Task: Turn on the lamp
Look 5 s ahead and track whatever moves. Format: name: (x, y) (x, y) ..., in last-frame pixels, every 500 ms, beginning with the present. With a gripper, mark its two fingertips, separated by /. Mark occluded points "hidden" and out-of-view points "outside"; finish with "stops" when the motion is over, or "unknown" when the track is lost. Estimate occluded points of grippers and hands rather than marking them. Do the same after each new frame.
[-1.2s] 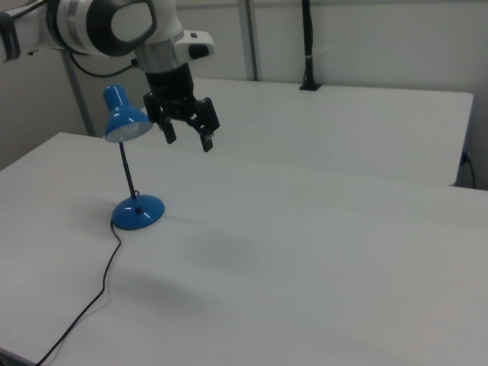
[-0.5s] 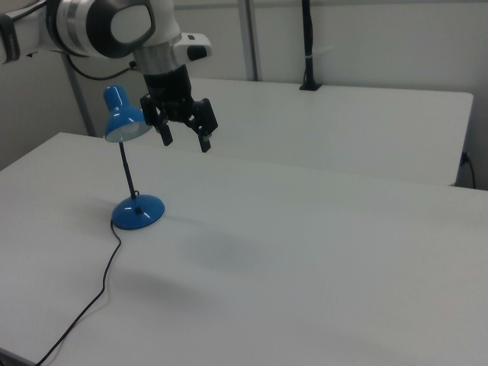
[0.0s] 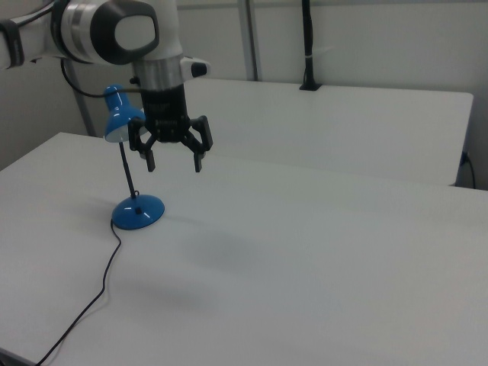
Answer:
gripper: (198, 170)/(156, 171) (200, 214)/(165, 213) (168, 233)/(168, 233) (144, 223)/(143, 223) (143, 219)/(143, 219) (140, 212)/(139, 212) stops

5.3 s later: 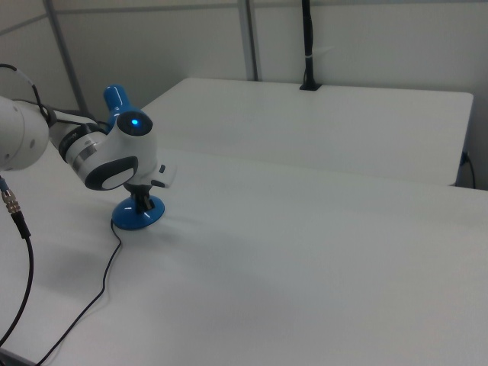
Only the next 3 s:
gripper: (141, 208)/(141, 208) (141, 208)/(141, 208) (141, 207)/(141, 207) (146, 204)/(146, 204) (167, 224)/(162, 218) (212, 211)/(184, 197) (226, 168)/(193, 164)

